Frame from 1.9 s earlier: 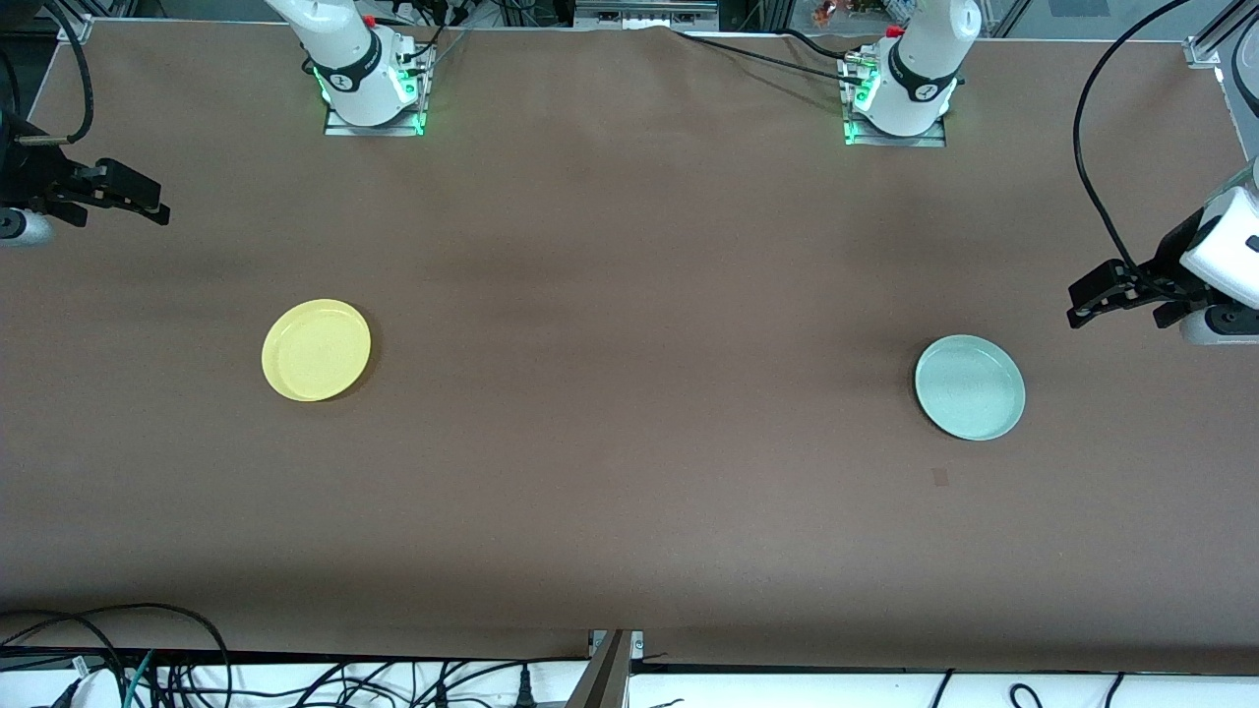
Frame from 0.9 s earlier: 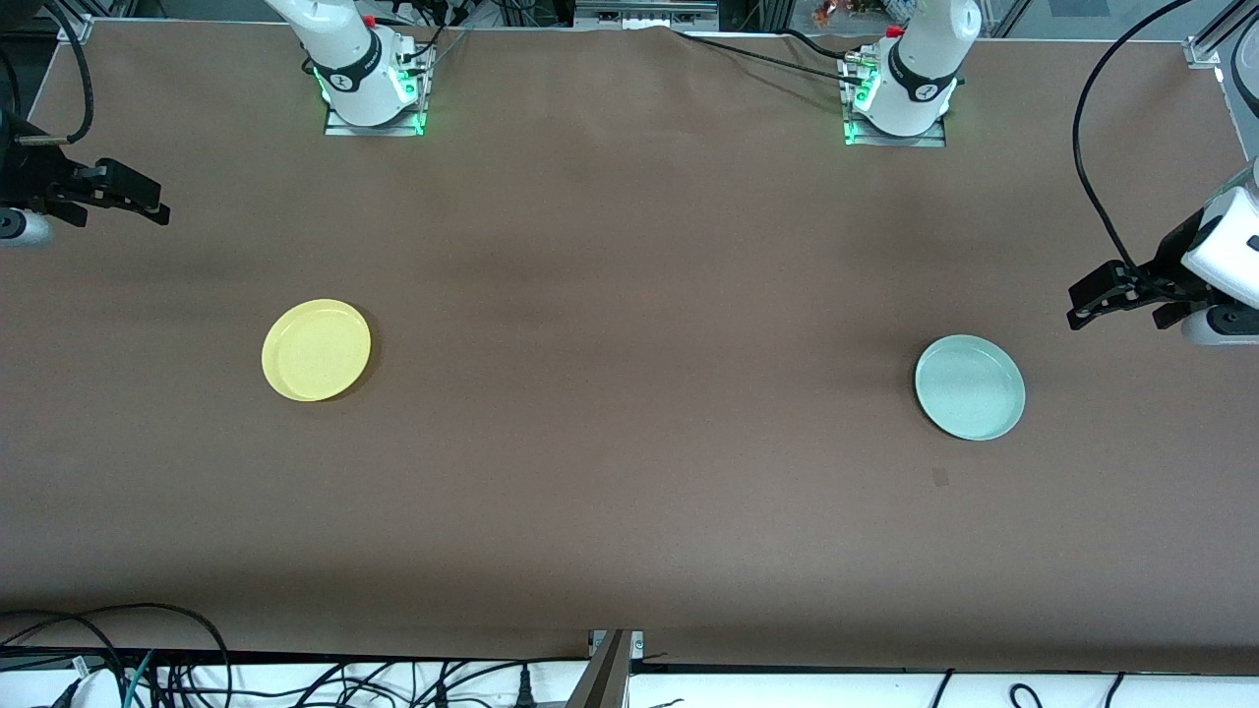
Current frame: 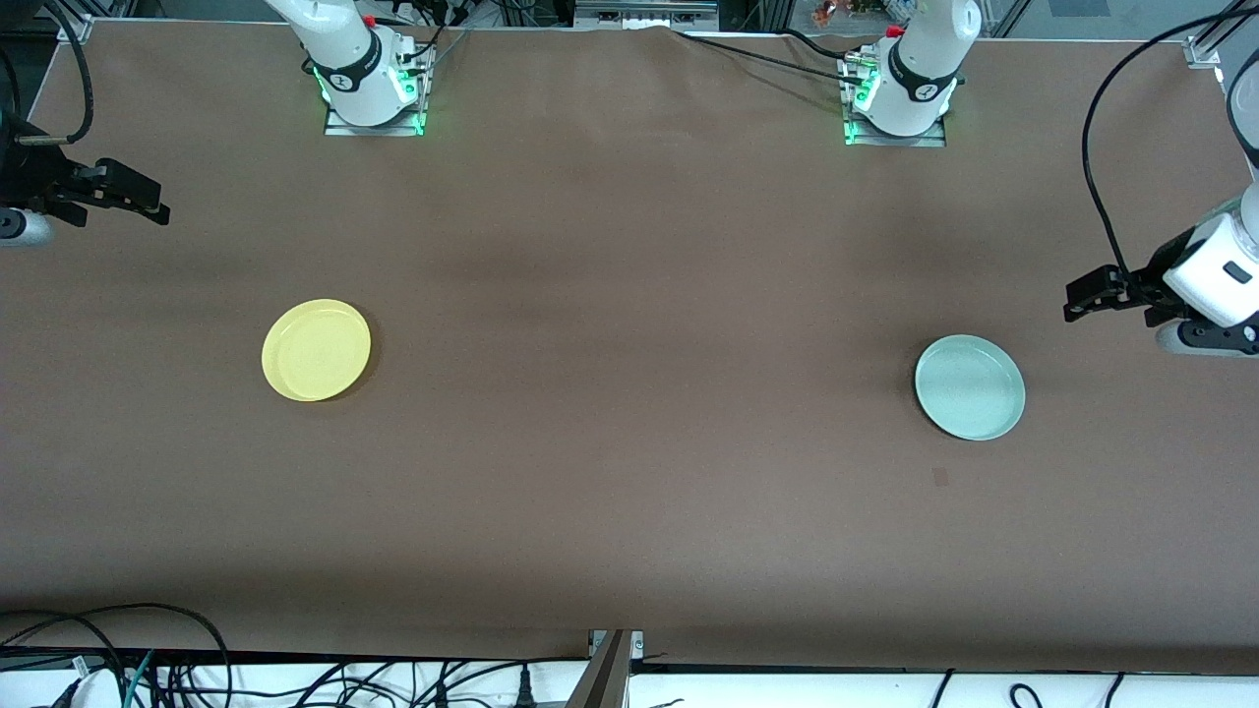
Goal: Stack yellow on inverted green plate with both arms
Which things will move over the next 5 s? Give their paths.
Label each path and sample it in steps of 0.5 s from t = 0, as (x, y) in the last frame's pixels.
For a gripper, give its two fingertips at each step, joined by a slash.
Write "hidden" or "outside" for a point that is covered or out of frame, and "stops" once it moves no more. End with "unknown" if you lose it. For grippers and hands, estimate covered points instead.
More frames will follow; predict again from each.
robot's left gripper: (1068, 314)/(1142, 319) (1042, 346)/(1106, 348) (1009, 343)/(1063, 342) (991, 366)/(1041, 366) (992, 372)/(1041, 371) (999, 373)/(1034, 374) (1003, 372)/(1034, 373) (1011, 370)/(1037, 371) (1007, 370)/(1032, 371) stops

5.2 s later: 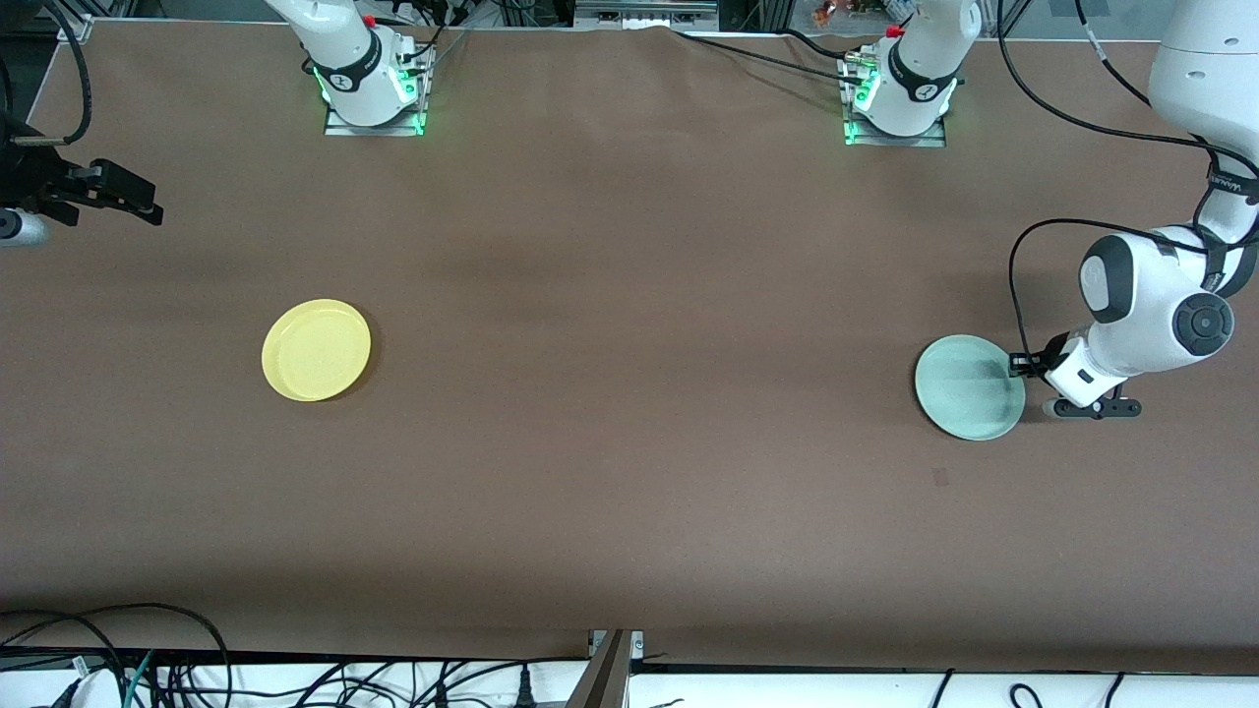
pale green plate: (970, 387) (970, 387) (969, 385) (965, 384) (958, 389) (935, 400) (857, 402) (761, 393) (696, 388) (677, 392) (665, 380)
robot's left gripper: (1009, 372)/(1025, 372) (1007, 374)/(1021, 373) (1010, 375)/(1020, 375) (1015, 375)/(1017, 375) (1020, 390)/(1021, 390) (1006, 404)/(1008, 404) (920, 397)/(922, 398) (802, 373)/(804, 374) (721, 360)/(722, 360) (694, 361)/(694, 361) (677, 341)/(677, 340)

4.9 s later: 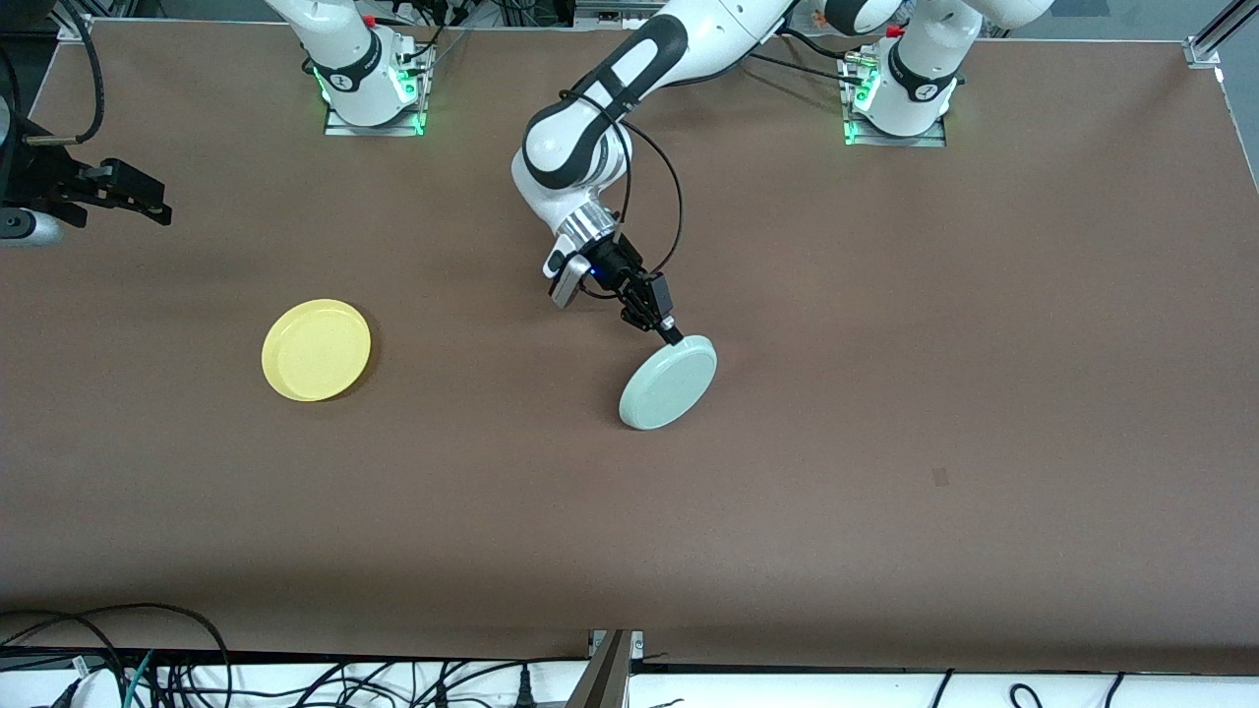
pale green plate: (667, 382) (648, 368) (638, 364) stops
yellow plate: (317, 350) (317, 350) (317, 350) (317, 350) (317, 350) (317, 350) (317, 350) (317, 352) (315, 365) (375, 357) (544, 356)
robot's left gripper: (679, 343)/(680, 343) (648, 323)/(656, 314) (586, 314)/(622, 301) (548, 319)/(595, 316) (536, 307)/(590, 297) (564, 328)/(619, 303) (653, 299)/(708, 261) (801, 268)/(875, 244) (1009, 226)/(1092, 229) (1039, 225)/(1122, 237) (1042, 230)/(1126, 242)
robot's right gripper: (86, 219)/(164, 217) (86, 219)/(164, 217) (86, 219)/(164, 217) (86, 219)/(164, 217) (97, 244)/(172, 244) (141, 319)/(206, 318) (200, 350)/(248, 352) (249, 355)/(270, 357) (267, 358)/(269, 358) (303, 358)/(305, 358) (492, 351)/(494, 351)

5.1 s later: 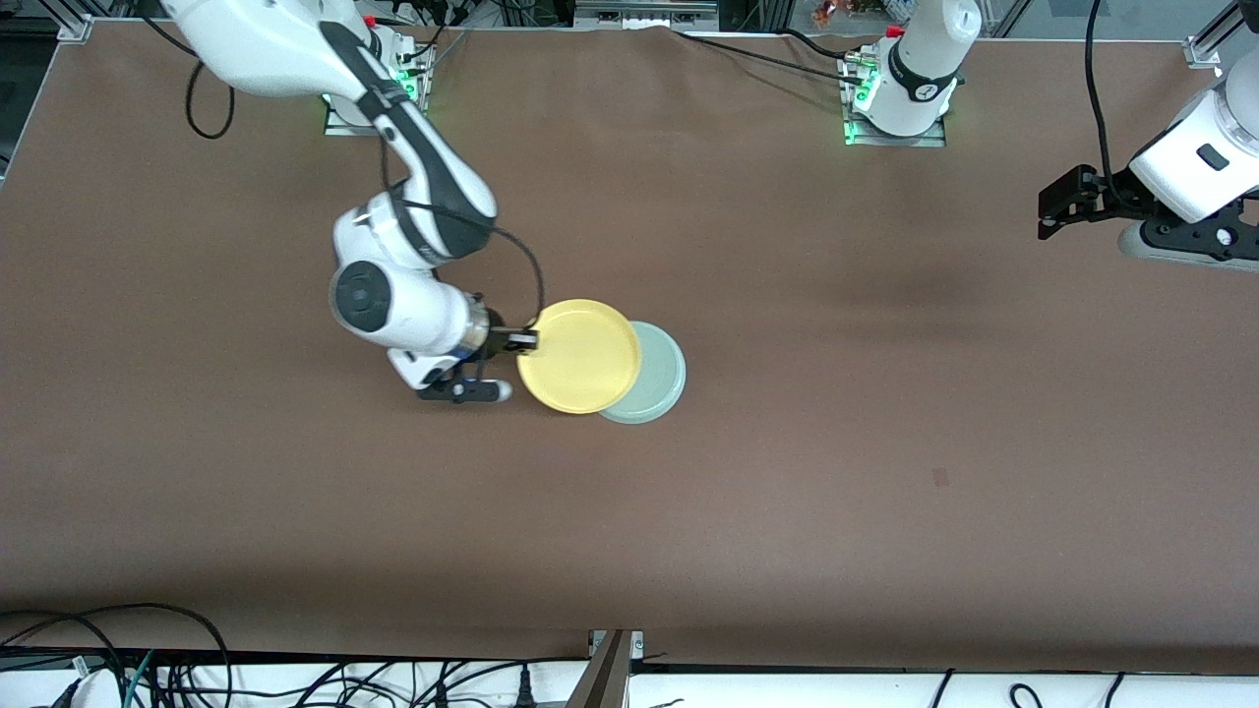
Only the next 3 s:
yellow plate: (578, 356) (613, 353) (633, 354) stops
robot's left gripper: (1044, 232)/(1127, 243) (1045, 235)/(1129, 246) (1045, 235)/(1129, 246) (1046, 236)/(1130, 247) (1053, 237)/(1137, 247) (1062, 246)/(1148, 254) (1093, 249)/(1182, 254)
robot's right gripper: (521, 350)/(522, 350) (567, 350)/(569, 350) (577, 349)/(580, 349) (551, 368)/(589, 368) (346, 356)/(408, 357) (161, 259)/(237, 258) (133, 253)/(207, 256)

